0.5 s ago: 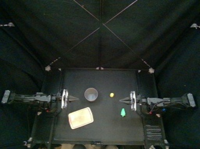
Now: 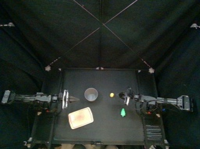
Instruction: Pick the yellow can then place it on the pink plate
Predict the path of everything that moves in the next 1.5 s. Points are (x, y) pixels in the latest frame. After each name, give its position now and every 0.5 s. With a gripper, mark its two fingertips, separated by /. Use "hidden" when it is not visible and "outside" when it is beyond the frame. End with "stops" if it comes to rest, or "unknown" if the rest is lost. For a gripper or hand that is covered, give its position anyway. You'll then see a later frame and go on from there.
right gripper: (116, 95)/(116, 94) (114, 95)/(116, 91) (113, 96)/(116, 91) (111, 98)/(114, 93)

